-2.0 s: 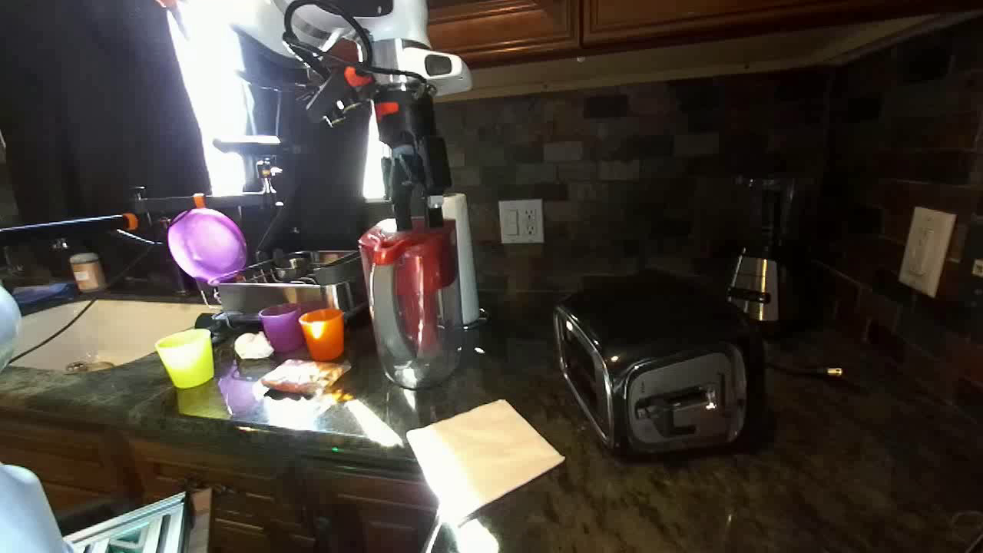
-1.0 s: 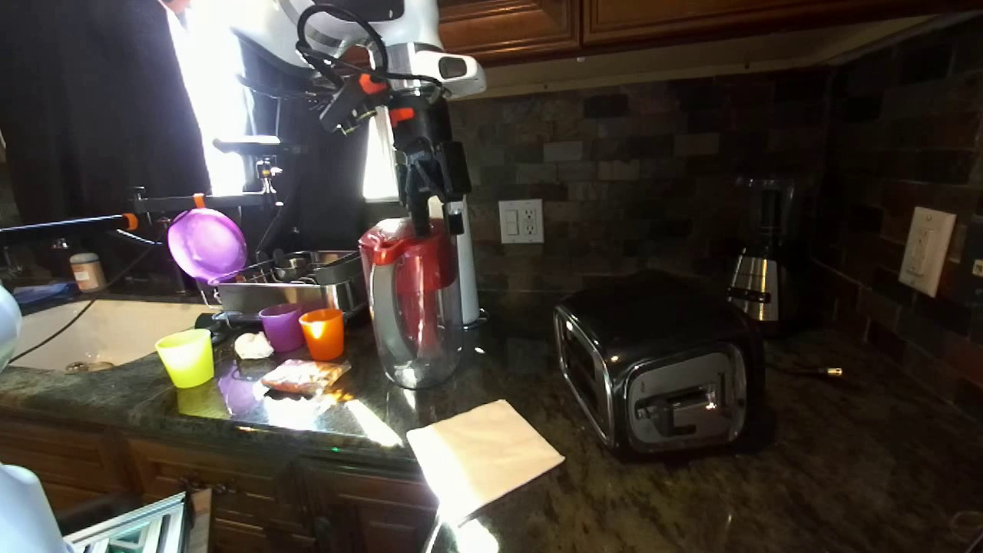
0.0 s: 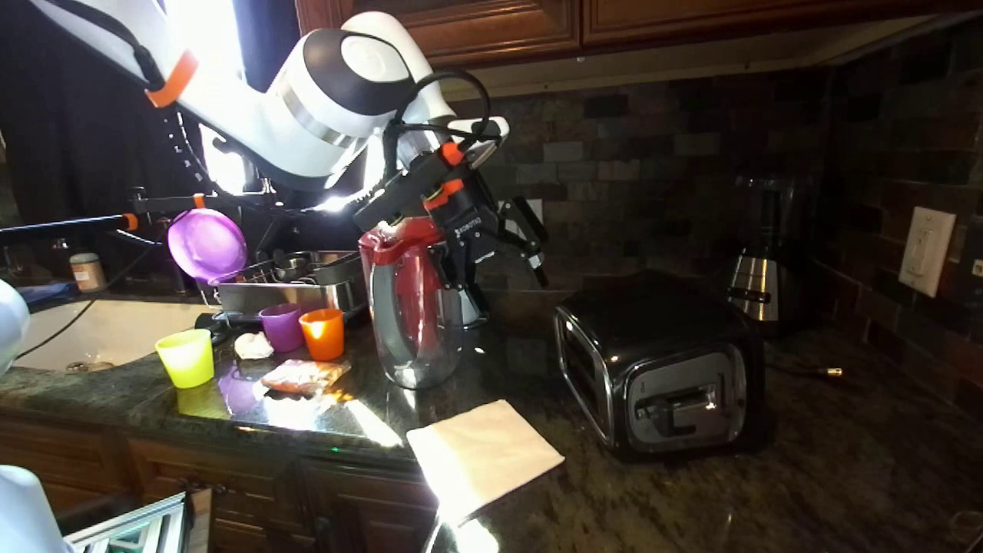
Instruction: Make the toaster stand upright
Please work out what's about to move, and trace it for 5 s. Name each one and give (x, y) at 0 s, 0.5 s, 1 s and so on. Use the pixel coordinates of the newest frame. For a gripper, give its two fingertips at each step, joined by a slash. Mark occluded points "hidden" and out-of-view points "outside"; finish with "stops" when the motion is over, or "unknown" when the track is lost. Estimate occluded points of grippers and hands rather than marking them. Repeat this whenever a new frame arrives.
gripper: (542, 287)/(487, 309) (554, 296)/(499, 323) (573, 266)/(520, 304) (580, 267)/(531, 311) (577, 287)/(531, 333) (571, 302)/(529, 349) (571, 301)/(530, 346) (580, 286)/(540, 333) (594, 289)/(559, 338) (599, 290)/(569, 338) (603, 283)/(576, 331)

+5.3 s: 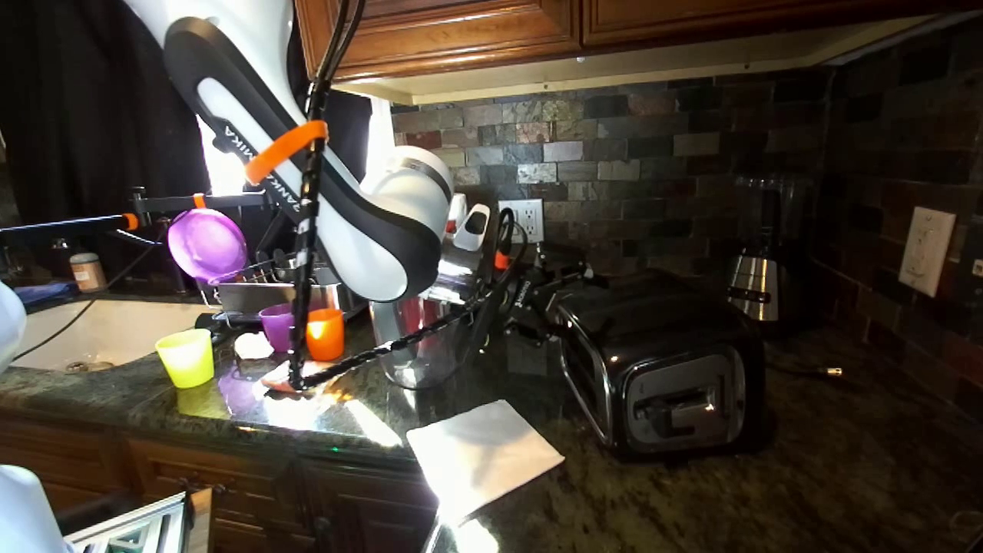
black toaster: (657, 363) (666, 359) (678, 356) (690, 352) (701, 347) (714, 343) (736, 340) (769, 345) (782, 347) stops
gripper: (605, 283)/(578, 331) (609, 280)/(582, 327) (629, 261)/(600, 311) (650, 244)/(618, 296) (667, 230)/(635, 283) (687, 219)/(653, 273) (718, 204)/(681, 260) (725, 211)/(687, 266) (729, 209)/(688, 262) (710, 216)/(662, 259) (680, 234)/(628, 267)

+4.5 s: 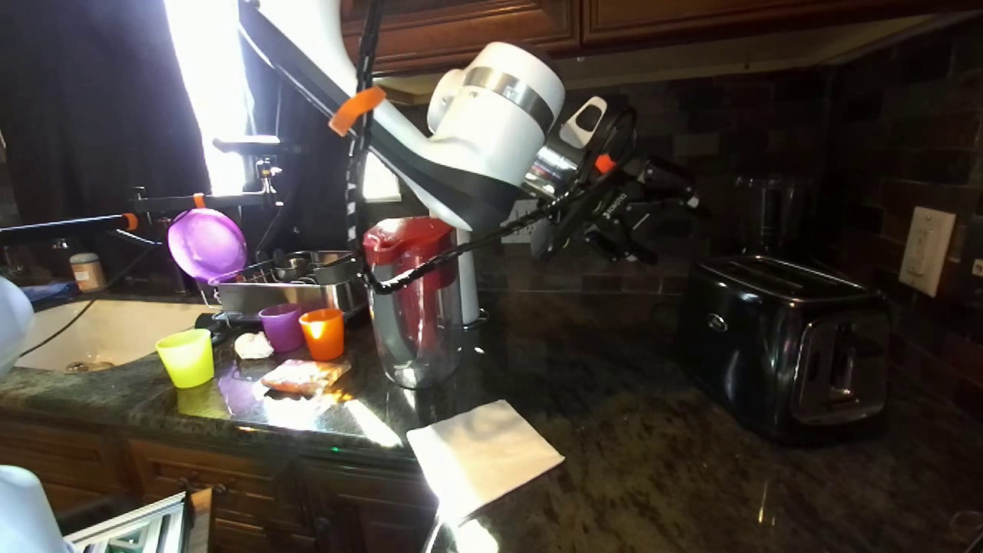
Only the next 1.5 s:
gripper: (708, 217)/(660, 259) (678, 235)/(626, 268) (645, 241)/(592, 262) (607, 229)/(561, 244)

